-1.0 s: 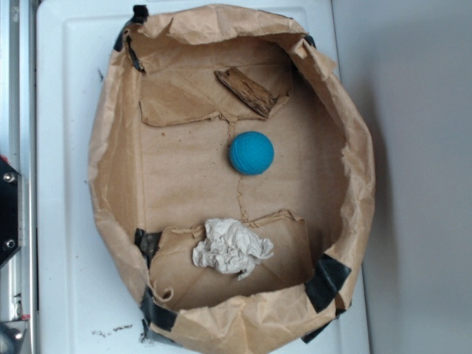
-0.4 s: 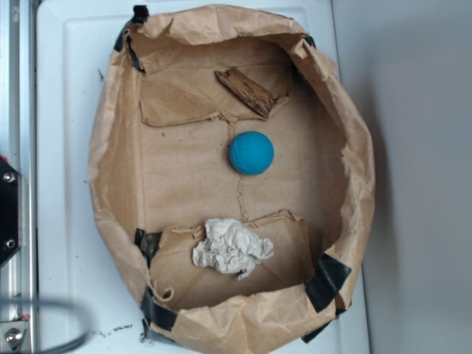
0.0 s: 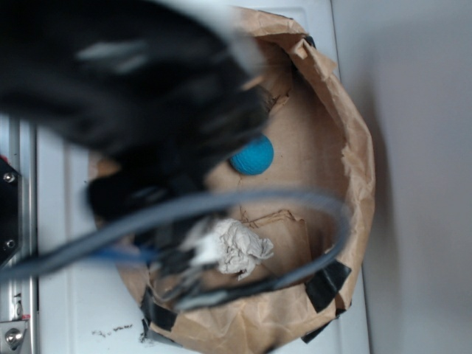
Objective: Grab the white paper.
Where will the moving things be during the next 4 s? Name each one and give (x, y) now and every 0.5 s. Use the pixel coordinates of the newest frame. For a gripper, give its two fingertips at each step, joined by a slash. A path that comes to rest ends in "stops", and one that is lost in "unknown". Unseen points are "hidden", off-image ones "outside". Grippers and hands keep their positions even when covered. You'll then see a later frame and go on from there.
crumpled white paper: (232, 248) (232, 248) (232, 248) (236, 248) (252, 252) (250, 254) (227, 221) (198, 180) (170, 139)
robot's right gripper: (164, 123)/(182, 232) (238, 80)/(270, 170) (179, 102)/(200, 180) (192, 166)/(196, 234) (225, 215)/(225, 283) (244, 221)/(247, 291) (259, 222)/(265, 279) (258, 216)/(263, 249) (231, 135)/(239, 167)

